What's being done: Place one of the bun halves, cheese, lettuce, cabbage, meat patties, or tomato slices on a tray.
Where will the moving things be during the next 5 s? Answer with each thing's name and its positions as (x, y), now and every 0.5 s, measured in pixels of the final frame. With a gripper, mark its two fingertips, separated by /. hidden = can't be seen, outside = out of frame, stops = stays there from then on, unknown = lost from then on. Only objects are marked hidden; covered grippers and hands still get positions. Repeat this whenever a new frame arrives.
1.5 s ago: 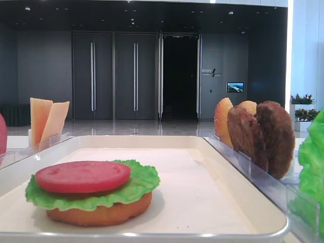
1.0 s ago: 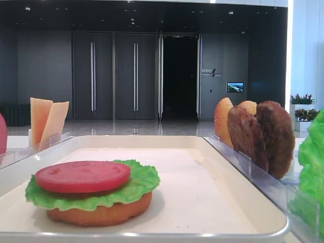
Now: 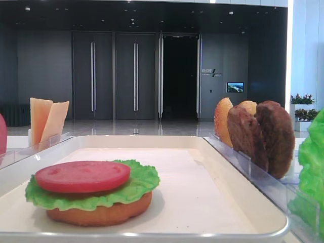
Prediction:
black robot gripper: outside outside outside outside outside (238, 46)/(286, 53) (229, 61)/(276, 68) (212, 84)/(257, 92) (210, 89)/(254, 97) (211, 90)/(255, 96) (211, 109)/(256, 114)

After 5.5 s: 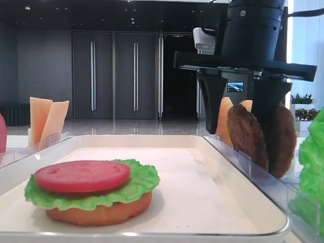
brown meat patty: (248, 140) (248, 141) (254, 98) (262, 43) (240, 1) (170, 0) hidden hidden (29, 47) (56, 84) (63, 135)
black robot gripper: (211, 133)/(257, 136) (226, 133)/(254, 133) outside outside outside outside outside outside (36, 29)/(48, 55) (72, 62)/(83, 87) (81, 110)/(93, 132)

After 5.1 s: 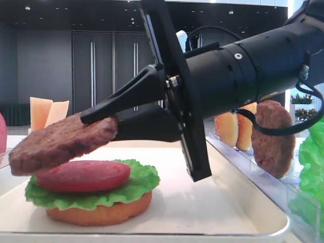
brown meat patty: (63, 143) (84, 148) (87, 151) (86, 149) (86, 151) (91, 164) stops
black robot gripper: (82, 118)/(93, 140) (100, 125)/(111, 146) (98, 118)/(115, 151) (89, 102)/(113, 148) (104, 76)/(130, 117) (148, 39)/(173, 66) outside outside outside outside outside

